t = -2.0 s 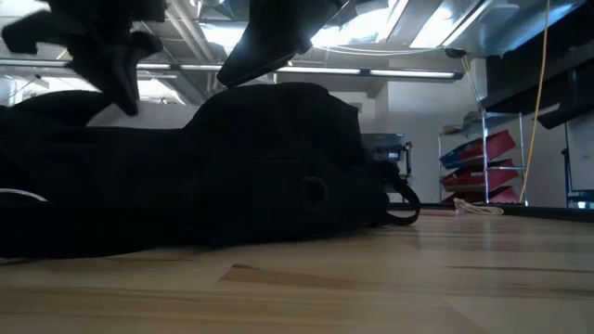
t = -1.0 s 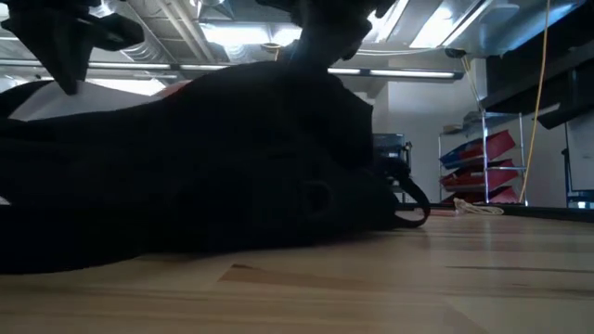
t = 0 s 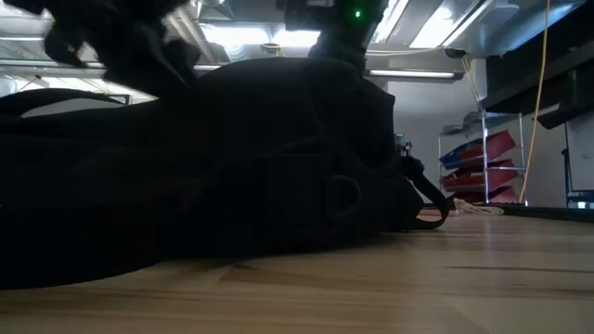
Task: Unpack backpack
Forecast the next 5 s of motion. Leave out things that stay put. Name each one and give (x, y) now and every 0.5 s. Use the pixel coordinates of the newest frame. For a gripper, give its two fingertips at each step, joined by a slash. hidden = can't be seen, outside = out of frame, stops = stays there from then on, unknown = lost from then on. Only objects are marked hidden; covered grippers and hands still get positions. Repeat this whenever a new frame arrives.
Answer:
black backpack: (186, 171) (186, 171) (185, 171) (182, 170) (180, 171) (180, 171) (180, 172) (176, 174) (171, 174) (169, 172) (169, 169)
robot's left gripper: (213, 104)/(198, 104) (216, 169)/(206, 165) (218, 172)/(206, 165) (216, 173)/(204, 166) stops
robot's right gripper: (312, 112)/(317, 103) (316, 149)/(320, 143) (306, 165)/(309, 160) (310, 136)/(310, 136) (323, 70)/(323, 70) (313, 117)/(313, 117) (306, 167)/(306, 146) (319, 172)/(312, 142) (319, 147)/(316, 110) (321, 108)/(327, 69) (329, 57)/(344, 36)

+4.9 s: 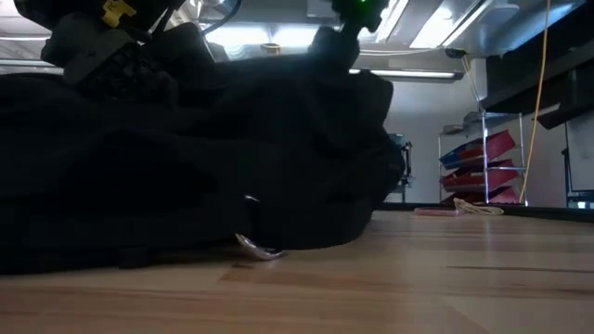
black backpack: (172, 167) (160, 176) stops
robot's left gripper: (215, 172)/(202, 165) (217, 173)/(205, 171) (224, 169)/(215, 170) (210, 55)/(210, 61) (157, 62)/(141, 72) (165, 108)/(151, 128) (174, 127)/(166, 146) (168, 141)/(157, 159) (168, 143)/(166, 147) (127, 129)/(122, 131) (67, 130)/(32, 140)
robot's right gripper: (329, 62)/(344, 38) (356, 23)/(366, 13) (345, 12)/(356, 6) (302, 45)/(324, 40) (194, 63)/(212, 64) (204, 144)/(217, 139) (214, 173)/(225, 167) (216, 173)/(227, 166) (221, 178)/(232, 171) (224, 180)/(235, 173) (225, 181)/(236, 174)

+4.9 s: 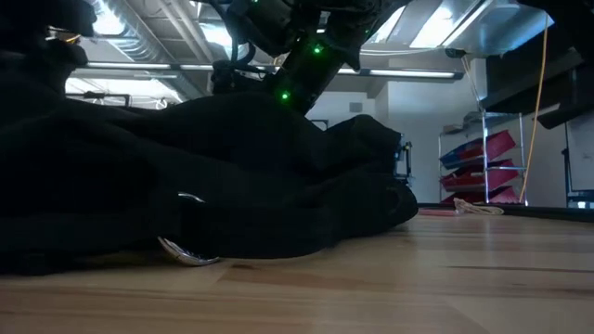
black backpack: (160, 176) (160, 176) (160, 176) (160, 176) (160, 176) (170, 176) (182, 177) (188, 178) (207, 183) (232, 184) (246, 183)
robot's left gripper: (65, 133)/(35, 141) (85, 107)/(62, 123) (107, 104)/(90, 126) (111, 116)/(99, 141) (119, 119)/(119, 119) (129, 60)/(129, 60) (122, 7)/(122, 7) (109, 7)/(109, 7) (49, 70)/(49, 70) (105, 51)/(100, 49) (117, 57)/(103, 53)
robot's right gripper: (225, 181)/(236, 174) (224, 181)/(236, 174) (224, 182)/(235, 175) (224, 182)/(235, 175) (223, 181)/(234, 175) (261, 143)/(270, 134) (283, 113)/(291, 101) (348, 99)/(351, 86) (380, 140)/(374, 129) (358, 160)/(351, 154) (329, 146)/(324, 145)

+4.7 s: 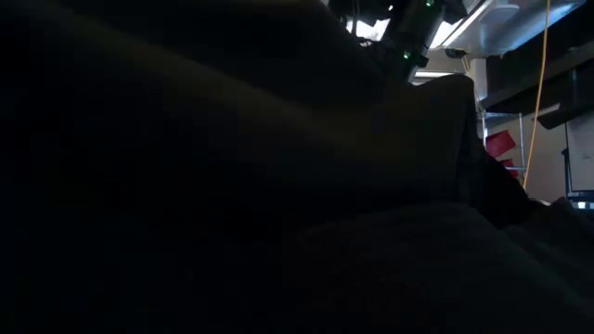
black backpack: (241, 184) (248, 183) (256, 182) (261, 181) (265, 181) (271, 177) (271, 177) (266, 178) (259, 179) (218, 184) (102, 167)
robot's left gripper: (116, 55)/(104, 51) (114, 63)/(101, 59) (96, 26)/(78, 21) (154, 35)/(105, 23) outside outside outside (83, 9)/outside outside (147, 6)/outside outside
robot's right gripper: (352, 159)/(346, 153) (326, 145)/(322, 144) (327, 148)/(326, 147) (329, 150)/(329, 150) (328, 129)/(328, 129) (344, 106)/(344, 106) (357, 75)/(353, 79) (387, 62)/(352, 76) outside/(477, 133) (432, 247)/(343, 233) (253, 191)/(257, 177)

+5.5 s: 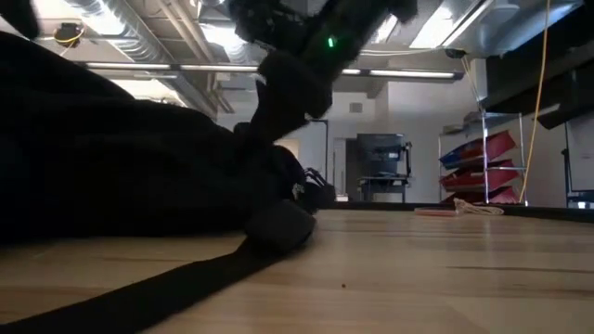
black backpack: (97, 162) (100, 162) (100, 162) (100, 162) (100, 162) (124, 166) (141, 180) (150, 185) (159, 187) (167, 188) (167, 188)
robot's left gripper: (33, 28)/outside (98, 79)/(46, 97) (74, 62)/(10, 72) (75, 62)/(14, 71) (71, 59)/(3, 63) (28, 53)/outside (13, 133)/outside (22, 135)/outside (80, 83)/(76, 76) (116, 79)/(110, 75) (113, 102)/(100, 101)
robot's right gripper: (241, 152)/(251, 142) (249, 88)/(265, 82) (270, 136)/(274, 129) (248, 160)/(252, 154) (245, 170)/(249, 168) (290, 159)/(290, 159) (334, 152)/(334, 152) (379, 141)/(379, 141) (408, 115)/(408, 115) (390, 143)/(394, 136) (376, 186)/(370, 174)

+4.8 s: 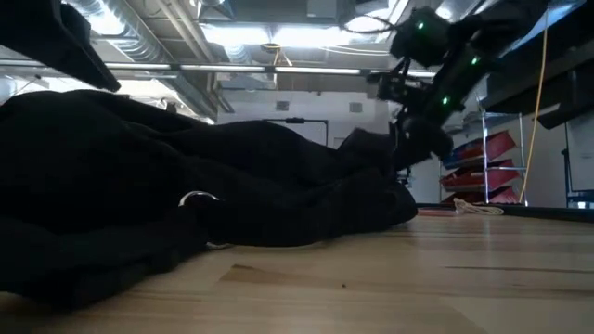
black backpack: (167, 188) (167, 188) (173, 183) (183, 172) (186, 165) (186, 163) (186, 160) (186, 156) (186, 157) (184, 161) (183, 166)
robot's left gripper: (120, 85)/(108, 83) (111, 107)/(100, 107) (130, 97)/(120, 95) (253, 96)/(259, 78) (292, 132)/(298, 123) (324, 106)/(324, 99) (351, 105)/(355, 105) (345, 78)/(346, 78) (320, 78)/(320, 78) (296, 61)/(296, 61) (270, 69)/(270, 69)
robot's right gripper: (378, 173)/(376, 164) (380, 196)/(370, 185) (367, 175)/(367, 174) (375, 127)/(375, 126) (367, 112)/(367, 112) (362, 107)/(362, 107) (362, 107)/(362, 106) (361, 106)/(362, 106) (362, 108)/(362, 107) (360, 111)/(360, 110) (365, 126)/(365, 125)

